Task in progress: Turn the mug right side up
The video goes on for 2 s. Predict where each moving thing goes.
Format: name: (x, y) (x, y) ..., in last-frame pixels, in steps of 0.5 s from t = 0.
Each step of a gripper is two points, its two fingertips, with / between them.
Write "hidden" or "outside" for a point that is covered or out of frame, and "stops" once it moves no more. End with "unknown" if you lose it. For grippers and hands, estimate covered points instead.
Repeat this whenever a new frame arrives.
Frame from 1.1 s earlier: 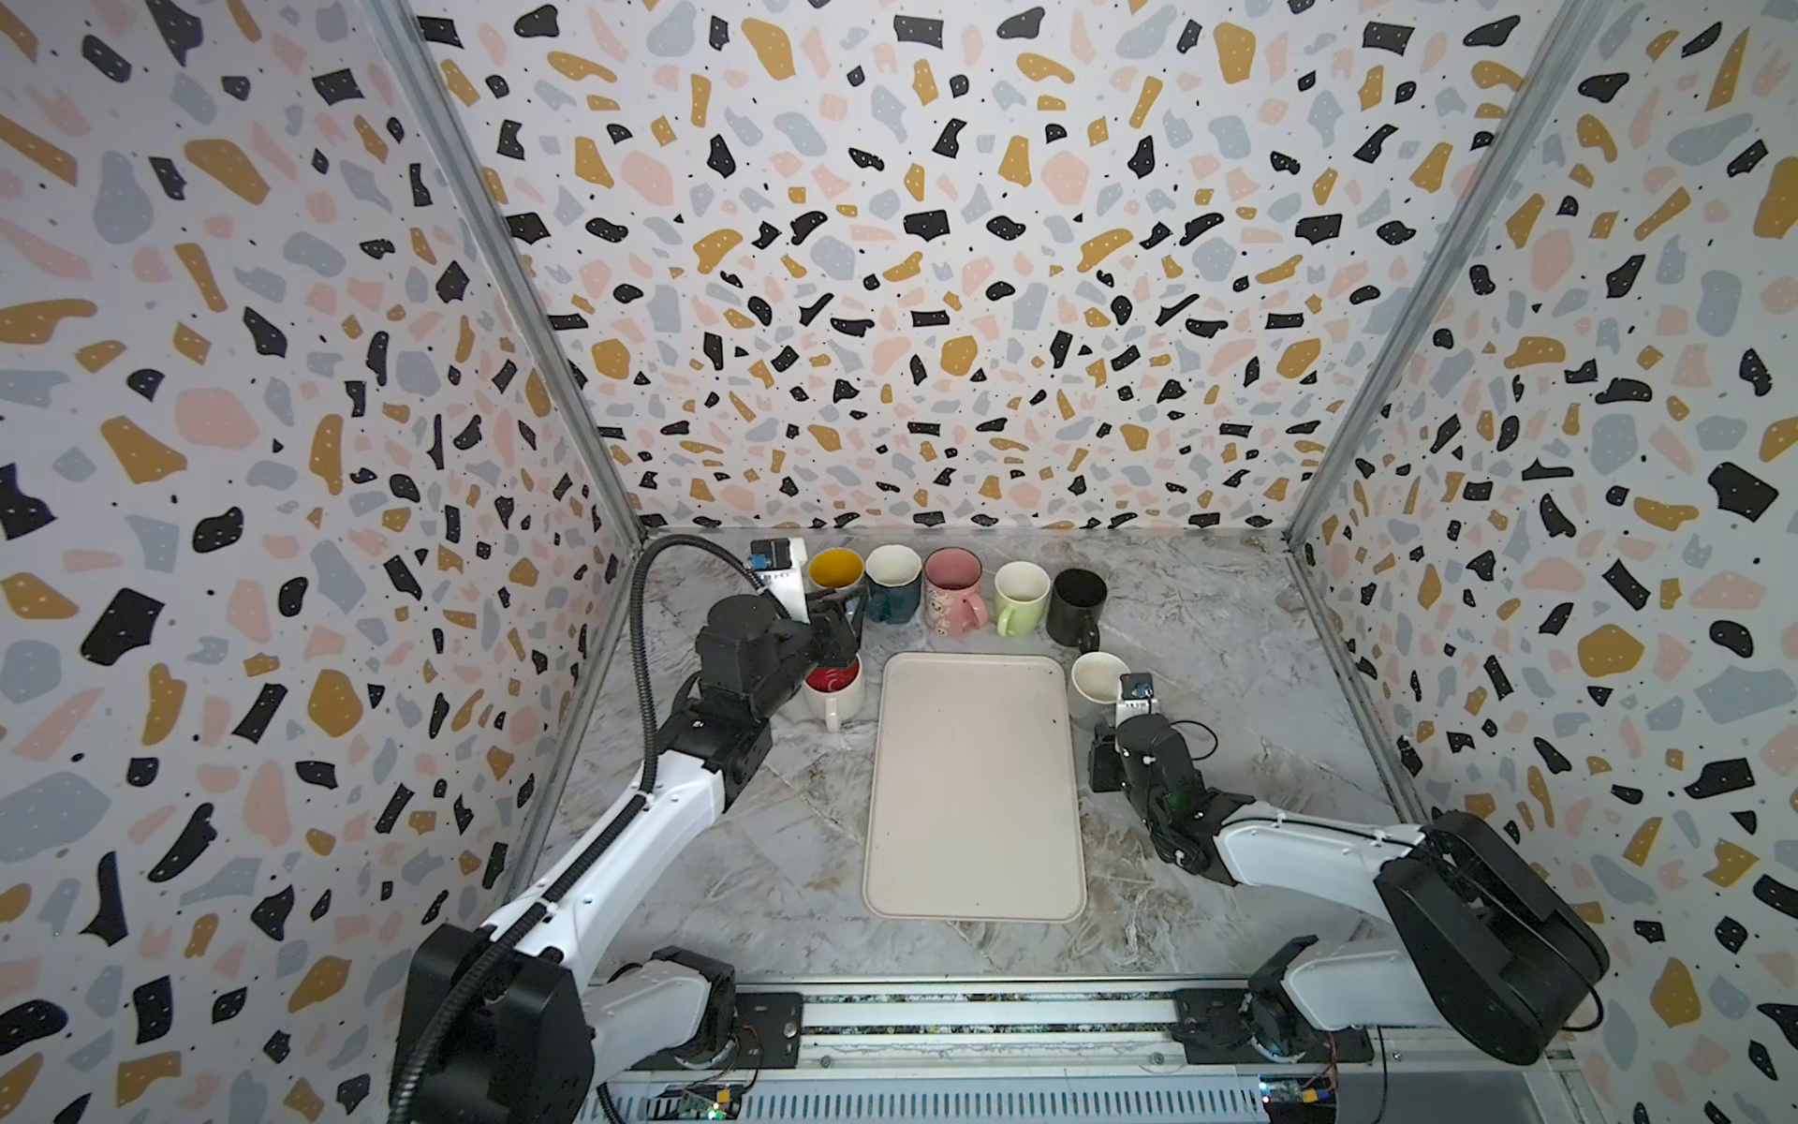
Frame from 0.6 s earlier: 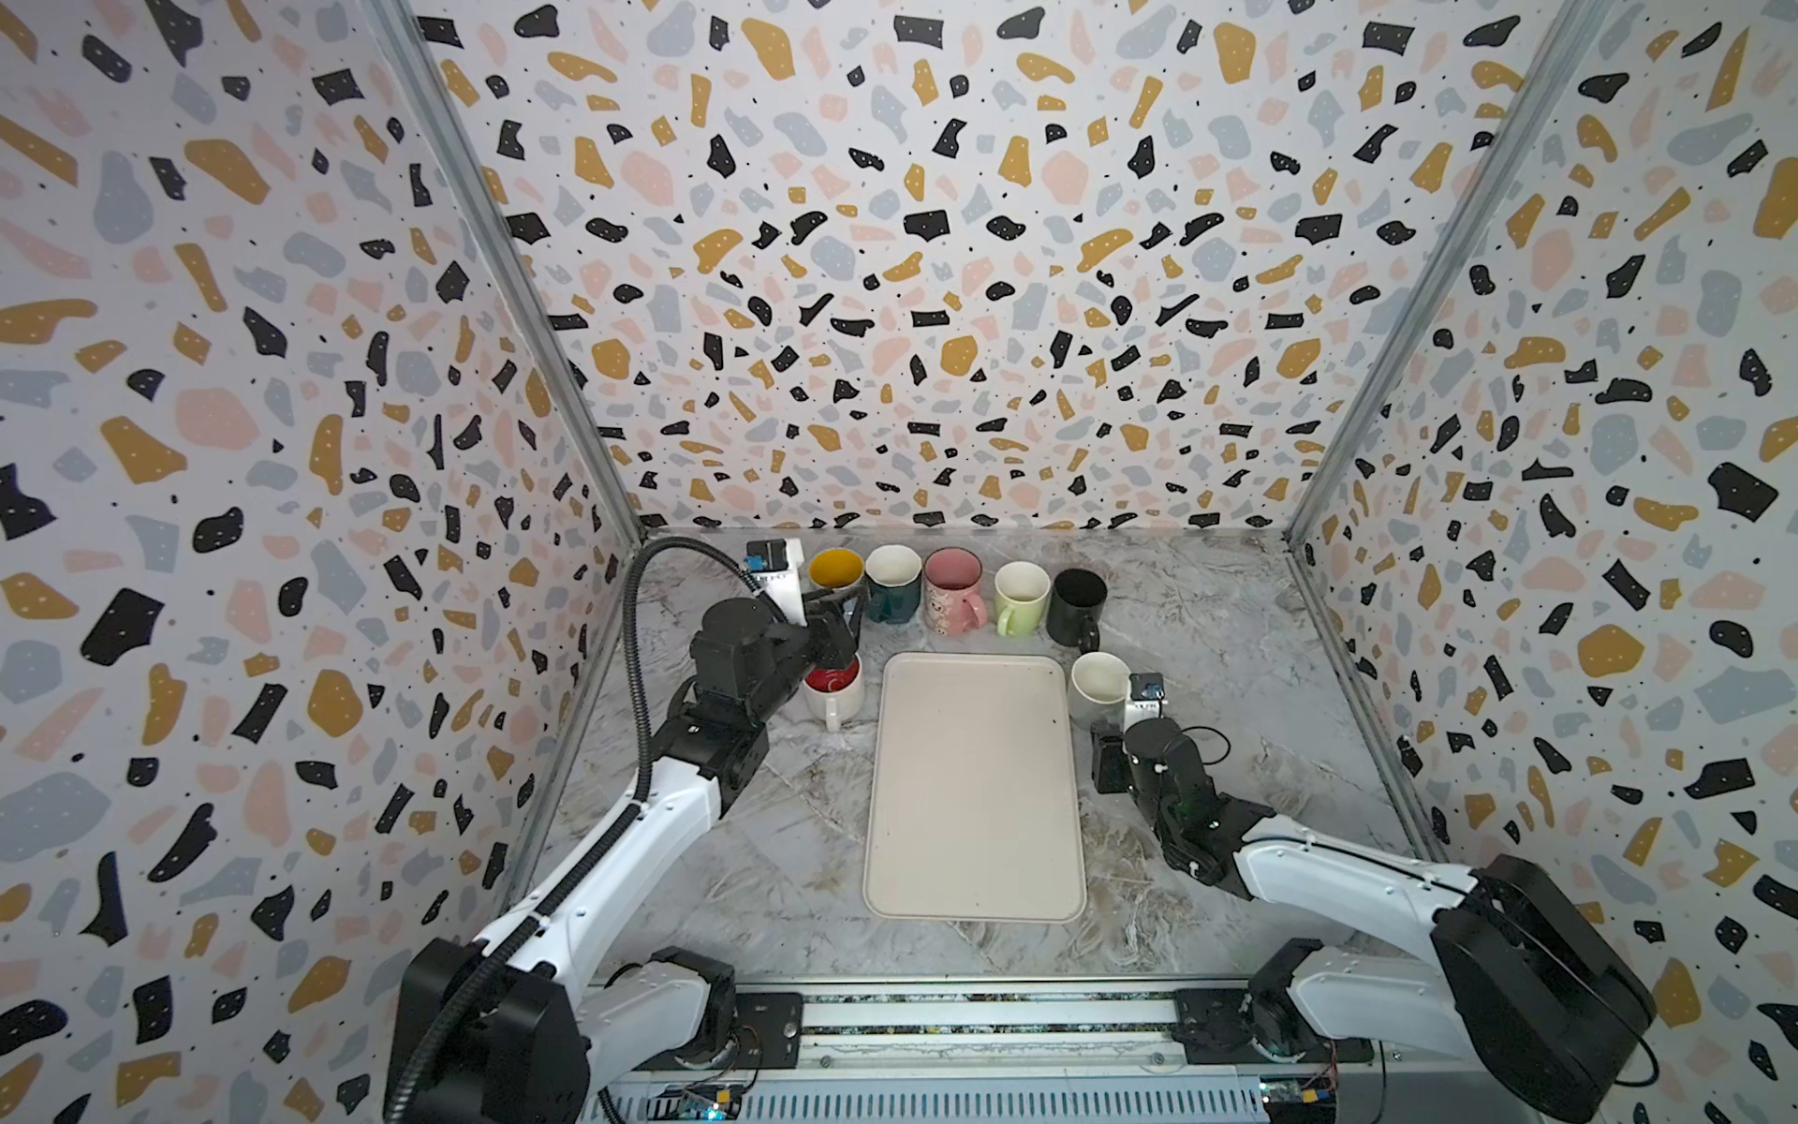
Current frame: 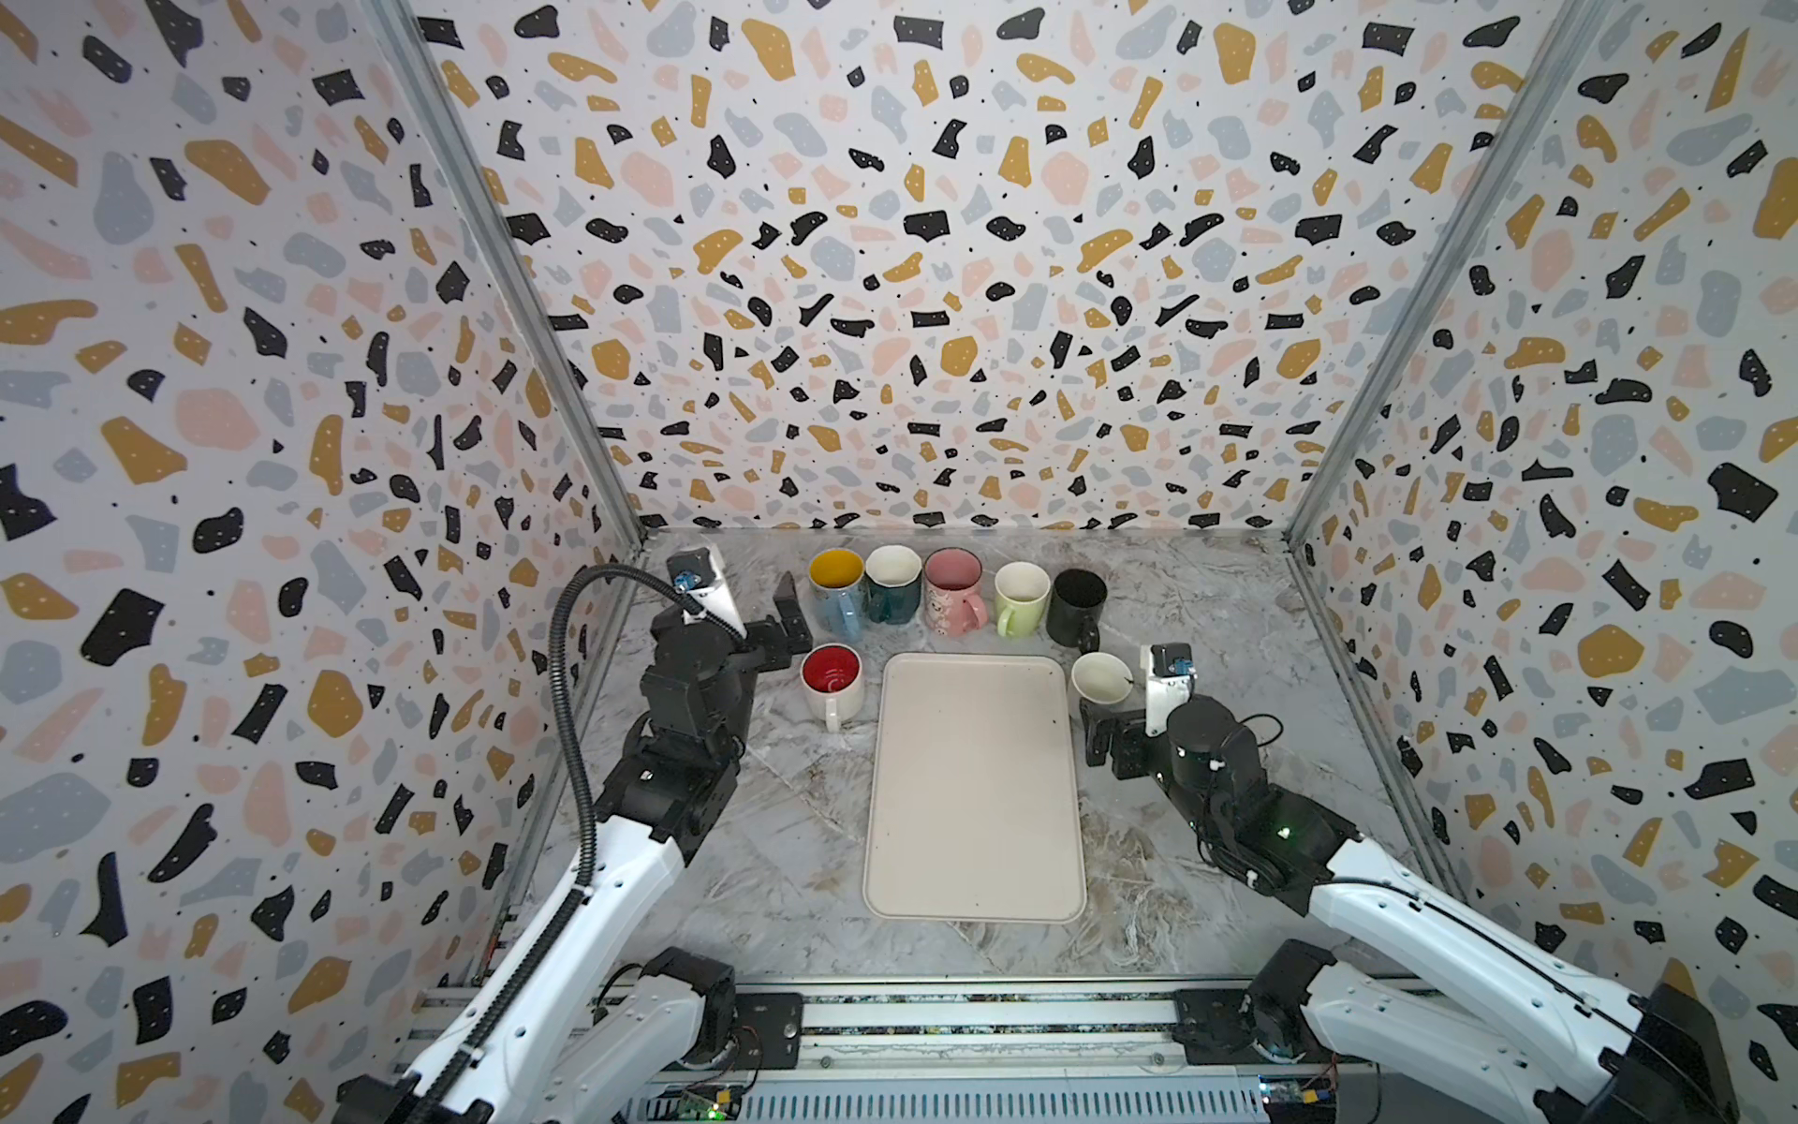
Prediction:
robot's left gripper: (701, 591)/(785, 577) (659, 718)/(736, 695) (656, 738)/(732, 713) (666, 715)/(741, 694) (665, 710)/(739, 690)
robot's right gripper: (1085, 701)/(1159, 691) (1149, 624)/(1228, 617) (1157, 696)/(1225, 686) stops

